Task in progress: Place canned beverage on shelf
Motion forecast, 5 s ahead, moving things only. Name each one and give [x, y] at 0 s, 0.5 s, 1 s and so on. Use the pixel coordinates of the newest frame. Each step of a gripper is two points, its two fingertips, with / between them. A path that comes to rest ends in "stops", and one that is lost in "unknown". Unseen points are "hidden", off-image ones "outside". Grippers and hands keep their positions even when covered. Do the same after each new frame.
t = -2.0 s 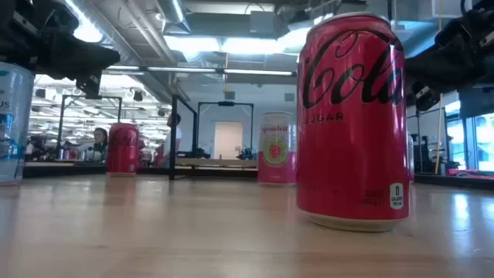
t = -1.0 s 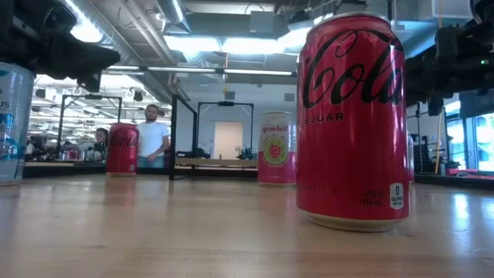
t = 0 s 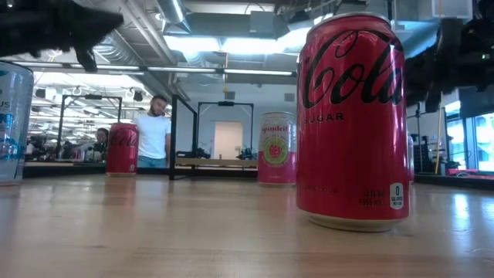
pink and white Spindrift can: [277, 149] [277, 149] [277, 149] [277, 149] [277, 149] [277, 149] [277, 149] [277, 149] [266, 131] [255, 112] [239, 101]
robot's left gripper: [124, 16]/[124, 16] outside outside outside [263, 29]/[280, 9] [284, 69]/[302, 51] [274, 108]/[294, 97] [273, 127]/[293, 121] [270, 130]/[287, 125] [262, 101]/[275, 94] [238, 83]/[250, 77]
robot's right gripper: [383, 71]/[383, 71] [383, 53]/[383, 53] [374, 49]/[374, 49] [375, 46]/[375, 46] [374, 57]/[374, 57] [374, 61]/[374, 61] [375, 68]/[375, 68] stops

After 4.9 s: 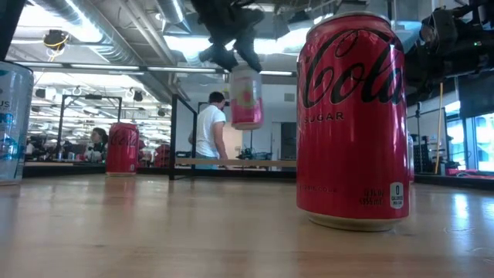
pink and white Spindrift can: [246, 97] [212, 114] [211, 129] stops
pink and white Spindrift can: [398, 154] [398, 154] [398, 154] [398, 154] [398, 154] [398, 154] [398, 154] [398, 154] [398, 154] [398, 154] [406, 136]
robot's left gripper: [244, 79]/[256, 73] [215, 97]/[225, 95] [215, 113]/[225, 110] [213, 116]/[226, 112] [226, 92]/[239, 84] [232, 68]/[240, 59] [231, 56]/[235, 46] stops
robot's right gripper: [375, 71]/[375, 71] [375, 72]/[375, 72] [375, 73]/[375, 73] [375, 76]/[375, 76] [378, 60]/[381, 68] [382, 60]/[399, 62] [379, 102]/[399, 105] [383, 110]/[404, 112] [382, 135]/[413, 131] [387, 147]/[410, 142] [403, 125]/[422, 123]

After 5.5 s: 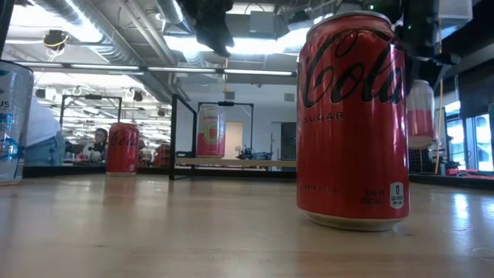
pink and white Spindrift can: [417, 114] hidden hidden [292, 148] [287, 149] [287, 149] [287, 149] [287, 149] [287, 149] [289, 150] [278, 118]
robot's left gripper: [230, 57]/[234, 49] [231, 57]/[236, 47] [215, 56]/[221, 42] [175, 34]/[184, 16] [178, 29]/[189, 7] [218, 38]/[235, 14] [248, 60]/[270, 38] [271, 76]/[299, 49] [279, 113]/[310, 102] [277, 138]/[306, 132] [277, 106]/[288, 98]
robot's right gripper: [407, 97]/[425, 99] [371, 85]/[385, 94] [312, 105]/[326, 109] [286, 126]/[302, 129] [277, 115]/[300, 124] [327, 45]/[343, 62] [368, 47]/[383, 65] [372, 54]/[389, 71] stops

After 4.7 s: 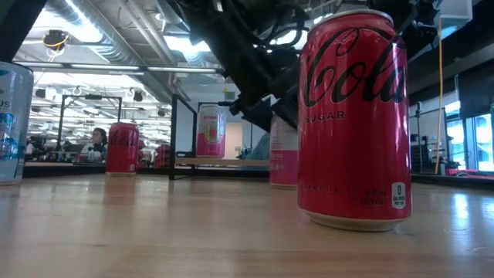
pink and white Spindrift can: [290, 150] [254, 109] [216, 104] [211, 118] [205, 126] [202, 129] stops
robot's left gripper: [284, 138]/[303, 134] [249, 84]/[256, 76] [223, 99]/[225, 95] [219, 112]/[217, 109] [215, 117]/[208, 114] [211, 120]/[206, 118] [213, 119]/[207, 118] [219, 103]/[217, 104] [185, 81]/[192, 76] [138, 95]/[149, 91] [115, 119]/[135, 119]
robot's right gripper: [371, 54]/[388, 71] [370, 53]/[386, 70] [359, 50]/[374, 70] [349, 48]/[364, 68] [338, 37]/[353, 60] [336, 40]/[352, 62] [336, 44]/[351, 67] [337, 45]/[350, 66] [317, 54]/[334, 73] [314, 66]/[333, 83] [317, 66]/[332, 84]

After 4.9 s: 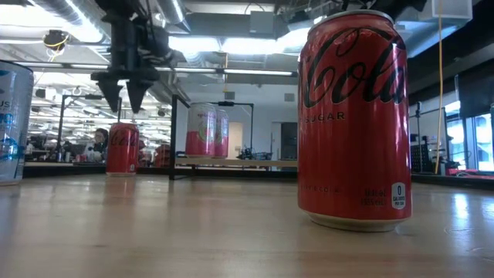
red Coca-Cola can: [123, 150] [123, 150] [123, 128] [123, 73] [196, 24] [266, 42] [260, 64] [255, 85] [250, 106] [246, 126] [245, 134]
robot's left gripper: [116, 114]/[136, 114] [118, 132]/[139, 132] [115, 134]/[131, 135] [117, 66]/[133, 59] [186, 23]/[199, 3] [252, 40]/[267, 22] [259, 48]/[274, 33] [254, 53]/[269, 41] [244, 95]/[260, 90] [240, 117]/[257, 115] [238, 121]/[256, 119]
robot's right gripper: [317, 65]/[332, 84] [319, 67]/[333, 84] [321, 69]/[333, 85] [315, 64]/[327, 79] [299, 45]/[313, 61] [298, 58]/[303, 64] [291, 74]/[291, 74] [304, 83]/[304, 84] [317, 85]/[318, 85] stops

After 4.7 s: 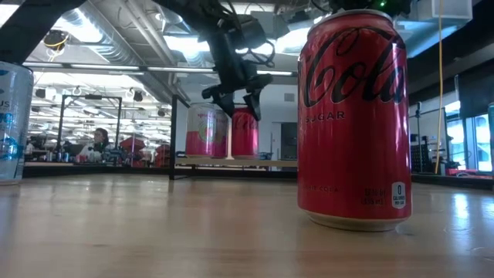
robot's left gripper: [238, 121]/[256, 119] [237, 121]/[257, 119] [248, 73]/[267, 62] [227, 2]/outside outside outside outside outside outside outside outside
robot's right gripper: [319, 87]/[319, 88] [319, 88]/[320, 88] [315, 85]/[316, 85] [305, 39]/[304, 41] outside outside outside outside outside/[337, 62] [336, 40]/[334, 93] [334, 100]/[328, 120]

